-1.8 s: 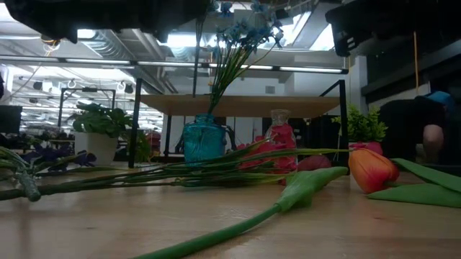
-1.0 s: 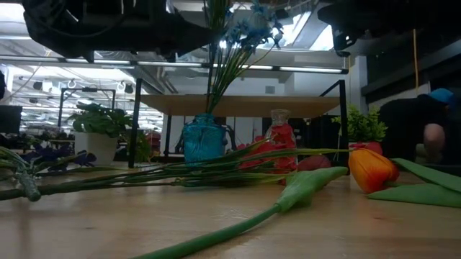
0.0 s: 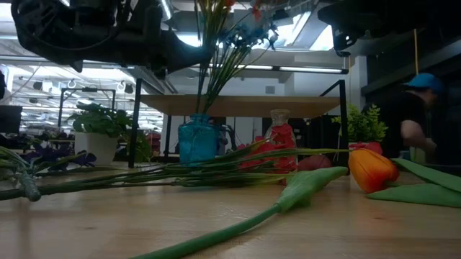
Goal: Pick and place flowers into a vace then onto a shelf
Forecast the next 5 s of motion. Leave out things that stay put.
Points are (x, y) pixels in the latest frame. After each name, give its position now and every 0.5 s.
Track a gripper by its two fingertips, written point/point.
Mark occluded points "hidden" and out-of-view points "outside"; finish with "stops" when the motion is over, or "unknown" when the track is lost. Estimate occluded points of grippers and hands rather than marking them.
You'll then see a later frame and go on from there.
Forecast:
blue flower bunch: (231, 58) (229, 58) (225, 58) (215, 60) (207, 61) stops
orange-red flower bunch: (211, 39) (212, 42) (215, 45) (218, 49) (220, 53) stops
robot's left gripper: (209, 57)/(210, 56) (209, 65)/(209, 64) (208, 74)/(208, 73) (205, 84)/(206, 82) (204, 83)/(206, 79) (203, 73)/(205, 68) (188, 34)/(185, 28) (169, 30)/(169, 30) (182, 30)/(182, 30) (181, 34)/(181, 34) (179, 39)/(179, 38)
robot's right gripper: (322, 14)/(322, 15) (322, 14)/(322, 15) (322, 14)/(322, 15) (322, 14)/(322, 15) (323, 15)/(322, 16) (323, 16)/(322, 16) (323, 16)/(322, 16) (339, 10)/(338, 10) (383, 20)/(383, 21) outside outside

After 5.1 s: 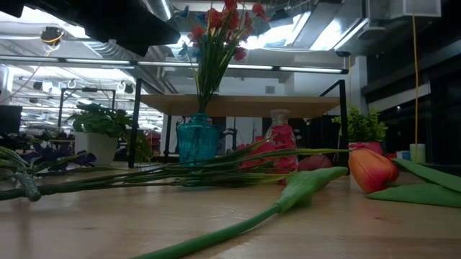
orange tulip: (405, 180) (405, 180) (405, 180) (405, 180) (405, 180) (405, 180) (402, 181) (398, 164) hidden hidden hidden

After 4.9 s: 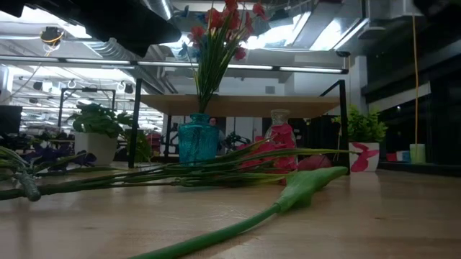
orange tulip: hidden hidden (366, 56) (329, 46) (278, 50) (259, 46) (256, 46) (252, 46) (244, 45) (235, 44) (223, 44)
robot's left gripper: (181, 37)/(180, 37) (188, 38)/(187, 37) (192, 31)/(186, 15) (210, 13)/outside (238, 17)/outside outside outside outside outside outside outside

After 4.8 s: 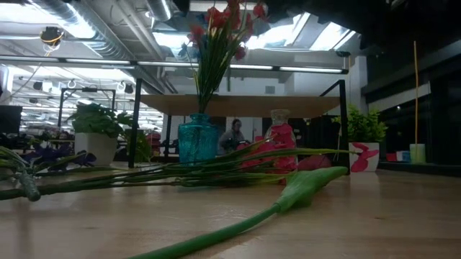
orange tulip: (230, 43) (213, 45) (196, 47) (193, 50) (197, 53) (197, 56) (196, 55) (188, 49) (181, 45) (177, 44) (176, 43)
robot's left gripper: outside outside outside (193, 14)/(193, 14) (199, 35)/(199, 35) (203, 53)/(204, 52) (201, 53)/(204, 48) (200, 53)/(203, 48) (194, 35)/(197, 30) (179, 31)/(180, 25) (163, 30)/(160, 23)
robot's right gripper: outside outside outside outside outside outside outside (272, 4)/(272, 4) stops

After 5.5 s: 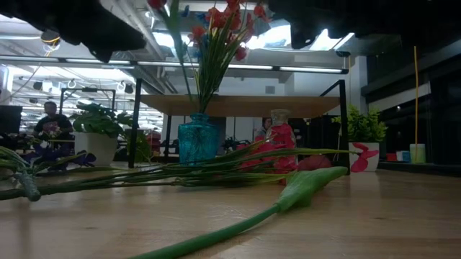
purple flower bunch: (40, 165) (40, 165) (40, 165) (40, 165) (40, 165) (40, 165) (36, 167) (32, 169) (29, 171) (58, 170) (78, 155)
pink flower bunch: (209, 167) (209, 167) (209, 167) (209, 167) (209, 167) (209, 167) (208, 167) (208, 168) (207, 168) (190, 170) (184, 168)
robot's left gripper: (146, 44)/(142, 39) (140, 37)/(140, 37) (83, 60)/(83, 60) (24, 69)/(25, 69) (46, 75)/(47, 75) (46, 99)/(63, 93) outside/(40, 153) (24, 170)/(65, 164) outside/(13, 181) (8, 185)/(13, 185) (37, 171)/(38, 171)
robot's right gripper: (273, 6)/(273, 7) (276, 9)/(275, 10) (306, 1)/(305, 1) (316, 34)/(316, 34) (319, 41)/(318, 41) (324, 53)/(323, 53) (324, 54)/(324, 54) (338, 48)/(337, 48) (344, 53)/(343, 53) stops

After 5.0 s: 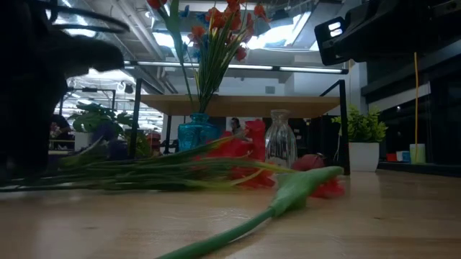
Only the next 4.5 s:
purple flower bunch: (78, 155) (94, 126) (90, 94) (158, 25) hidden hidden (97, 15) (171, 24) (216, 33) (241, 32)
robot's left gripper: (37, 171)/(38, 171) (43, 107)/(44, 107) outside outside outside outside outside outside outside outside
robot's right gripper: (344, 52)/(343, 53) (343, 51)/(342, 51) (343, 50)/(342, 51) (351, 22)/(350, 22) (390, 1)/(390, 2) outside outside outside outside outside

